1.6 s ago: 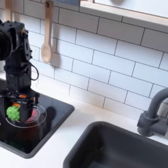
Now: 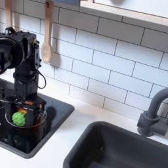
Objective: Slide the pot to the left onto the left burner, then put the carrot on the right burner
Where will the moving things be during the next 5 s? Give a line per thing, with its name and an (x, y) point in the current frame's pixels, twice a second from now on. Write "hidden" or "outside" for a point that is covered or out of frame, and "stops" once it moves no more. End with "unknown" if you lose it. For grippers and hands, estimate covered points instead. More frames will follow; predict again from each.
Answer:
gripper: (20, 118) (21, 118) (20, 120) (20, 120) (21, 116) (22, 113) (22, 109) (20, 100) (13, 98) (14, 104) (13, 111)

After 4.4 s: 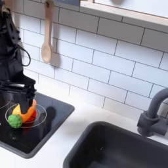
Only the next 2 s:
gripper: (13, 102) (13, 110) (10, 113) (2, 112) outside

